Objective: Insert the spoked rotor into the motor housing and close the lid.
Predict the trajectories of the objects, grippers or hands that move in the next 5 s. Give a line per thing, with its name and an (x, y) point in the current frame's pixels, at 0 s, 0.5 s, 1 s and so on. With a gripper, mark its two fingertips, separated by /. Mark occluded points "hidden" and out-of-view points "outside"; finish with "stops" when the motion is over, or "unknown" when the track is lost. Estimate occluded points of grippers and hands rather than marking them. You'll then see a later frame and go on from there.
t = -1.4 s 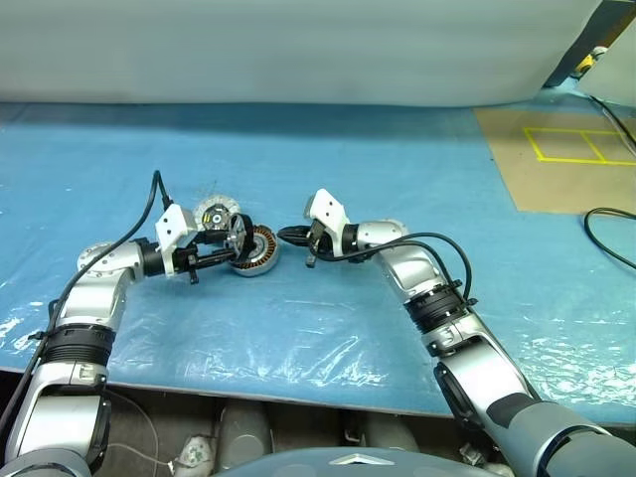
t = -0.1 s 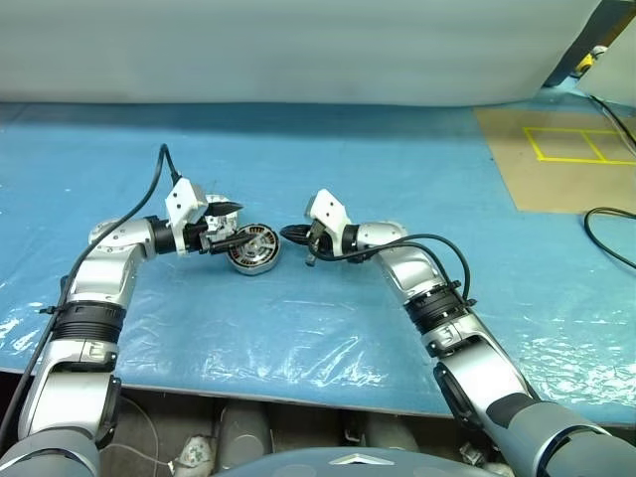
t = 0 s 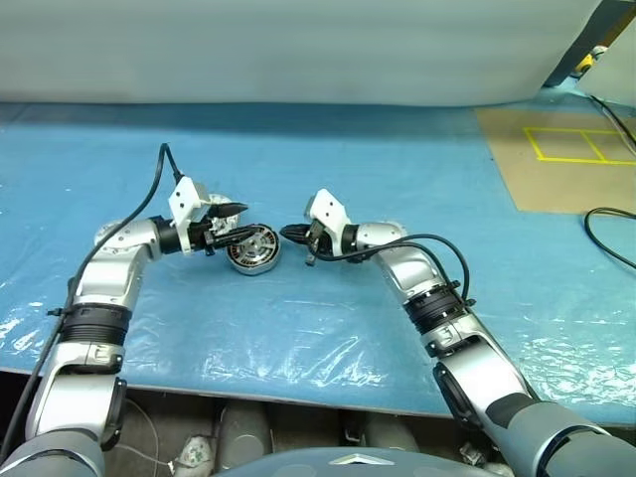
round silver lid: (214, 219) (210, 219) (206, 220) (205, 221) (205, 221) (205, 221) (227, 225) (249, 229) (260, 238) (257, 239) (253, 240)
left gripper: (248, 207)/(260, 229) (250, 213)/(257, 228) (252, 220)/(253, 227) (238, 233)/(237, 236) (198, 256)/(199, 260) (198, 258)/(200, 262) (215, 229)/(218, 233) (233, 200)/(235, 203) (239, 201)/(242, 204) (224, 230)/(227, 233) (209, 259)/(211, 263)
right gripper: (280, 231)/(280, 234) (277, 226)/(277, 229) (274, 221)/(274, 224) (260, 219)/(260, 222) (245, 210)/(245, 213) (252, 231)/(252, 234) (264, 226)/(264, 229) (276, 222)/(276, 225) (277, 219)/(274, 227) (266, 216)/(255, 235) (256, 213)/(236, 243)

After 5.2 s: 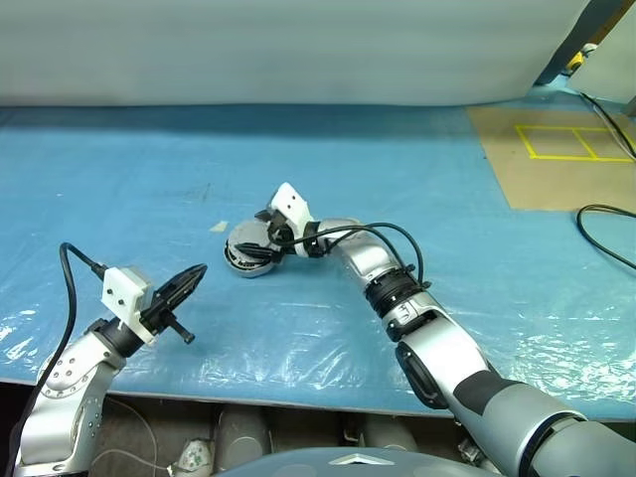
round silver lid: (252, 241) (247, 242) (238, 247) (241, 254) (249, 244) stops
left gripper: (205, 263)/(207, 267) (203, 265)/(205, 269) (202, 263)/(204, 267) (202, 259)/(204, 263) (203, 258)/(205, 262) (205, 260)/(208, 264) (210, 259)/(212, 263) (214, 257)/(216, 261) (220, 256)/(222, 260) stops
right gripper: (254, 215)/(235, 246) (248, 219)/(230, 249) (237, 227)/(219, 255) (236, 233)/(222, 267) (246, 221)/(231, 253) stops

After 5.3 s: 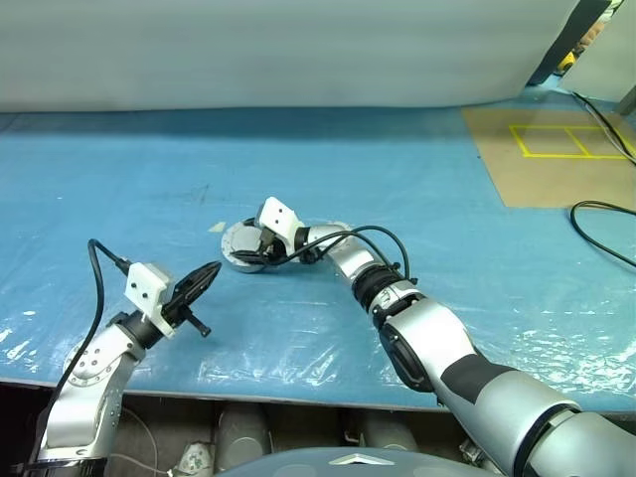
round silver lid: (246, 243) (249, 244) (248, 244) (249, 243) (250, 243) (253, 242) (253, 242) (253, 242) (253, 242) (243, 247) (241, 224)
round motor housing: (247, 249) (249, 250) (248, 250) (249, 249) (250, 249) (254, 248) (254, 248) (254, 248) (254, 248) (244, 253) (242, 230)
left gripper: (219, 261)/(221, 265) (207, 261)/(209, 265) (214, 256)/(216, 260) (219, 254)/(221, 258) (226, 237)/(228, 241) (235, 242)/(237, 246) (235, 242)/(237, 246) (235, 242)/(237, 246) (234, 241)/(236, 245) (225, 237)/(227, 240) (222, 223)/(223, 231)
right gripper: (243, 223)/(230, 253) (244, 224)/(233, 255) (243, 224)/(233, 255) (243, 223)/(233, 254) (243, 224)/(233, 255) (249, 221)/(237, 255) (259, 212)/(244, 244) (258, 233)/(248, 243) (255, 249)/(249, 240) (255, 250)/(253, 238) (257, 231)/(255, 217)

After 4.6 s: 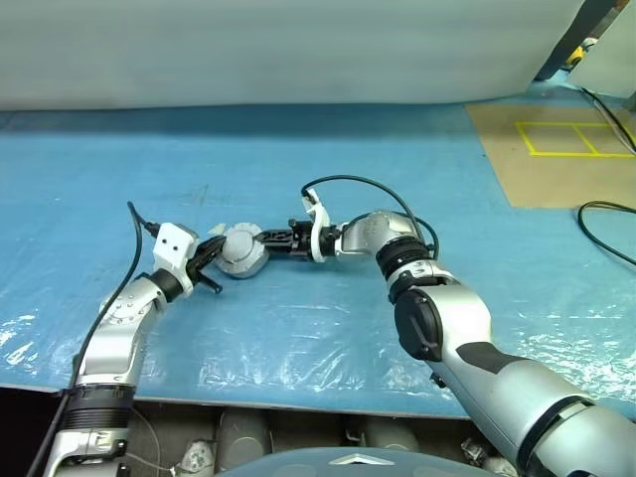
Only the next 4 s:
round silver lid: (240, 247) (241, 218) (241, 189) (228, 193) (223, 193) (194, 197) (147, 216) (128, 217) (110, 225)
round motor housing: (242, 253) (242, 225) (242, 196) (229, 199) (225, 199) (196, 203) (149, 221) (130, 222) (113, 230)
left gripper: (224, 236)/(226, 240) (222, 220)/(223, 229) (220, 205)/(220, 219) (231, 190)/(231, 209) (235, 183)/(234, 203) (203, 187)/(204, 207) (154, 203)/(158, 223) (128, 203)/(136, 224) (88, 209)/(101, 230)
right gripper: (254, 250)/(253, 237) (257, 226)/(256, 212) (260, 201)/(258, 186) (248, 204)/(246, 190) (246, 203)/(242, 190) (256, 198)/(246, 183) (254, 187)/(242, 172) (254, 192)/(242, 178) (254, 192)/(242, 178)

